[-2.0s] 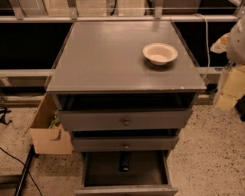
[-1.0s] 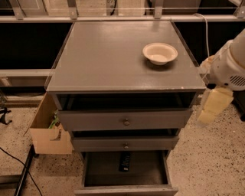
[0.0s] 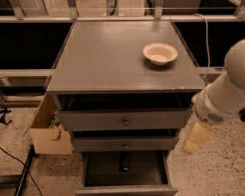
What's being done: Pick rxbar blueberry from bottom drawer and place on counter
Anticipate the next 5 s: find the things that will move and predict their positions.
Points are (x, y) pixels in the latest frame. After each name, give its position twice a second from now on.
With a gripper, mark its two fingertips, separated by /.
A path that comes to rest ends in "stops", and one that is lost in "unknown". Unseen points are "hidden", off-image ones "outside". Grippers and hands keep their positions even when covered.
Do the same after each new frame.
robot gripper: (192, 100)/(186, 152) (192, 121)/(180, 170) (185, 144)/(170, 189) (182, 145)/(168, 190) (180, 151)/(163, 192) (173, 157)/(159, 194) (170, 160)/(158, 194) (163, 162)/(154, 194) (154, 163)/(145, 194) (150, 162)/(141, 194) (145, 161)/(137, 194)

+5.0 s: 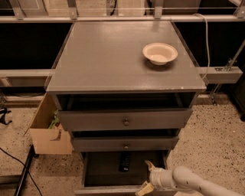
robot gripper: (145, 161)/(137, 194) (142, 157)/(134, 189) (137, 154)/(128, 183) (133, 151)/(121, 179) (133, 151)/(122, 178) (133, 151)/(121, 178) (132, 151)/(120, 176) (131, 151)/(120, 176) stops

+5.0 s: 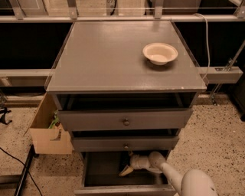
dark blue RXBAR snack bar: (125, 162) (125, 162) (125, 162) (125, 162) (125, 162) (125, 161) (125, 161) (126, 162) (129, 163) (131, 164) (131, 165)
robot gripper: (130, 152)/(120, 175) (129, 152)/(120, 175) (129, 152)/(120, 175) (130, 152)/(120, 175) (130, 153)/(121, 175) (129, 153)/(121, 173) (125, 154)/(121, 169) (126, 155)/(121, 169) (130, 155)/(124, 169) (132, 156)/(125, 170) (132, 157)/(125, 171)

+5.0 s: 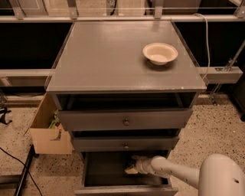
dark blue RXBAR snack bar: (131, 165) (135, 169) (142, 175) (142, 174) (144, 174) (147, 171) (148, 170) (148, 167) (151, 160) (155, 149) (157, 132)
robot gripper: (132, 157)/(125, 171) (134, 161)/(130, 177) (140, 165)/(137, 183) (140, 164)/(137, 183) (140, 164)/(138, 184) (144, 160)/(143, 182) (145, 159)/(144, 182) (145, 155)/(144, 179) (147, 147)/(146, 173) (150, 135)/(149, 163) (151, 118)/(150, 146)

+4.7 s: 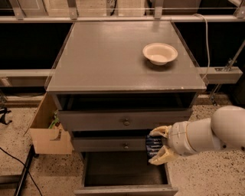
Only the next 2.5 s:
dark blue RXBAR snack bar: (155, 148) (158, 124) (151, 98) (136, 75) (118, 62) (114, 65)
robot gripper: (150, 134)/(149, 162) (152, 111)/(151, 139) (146, 84)/(143, 111) (133, 62)/(129, 85) (116, 51)/(111, 70) (113, 54)/(106, 72)

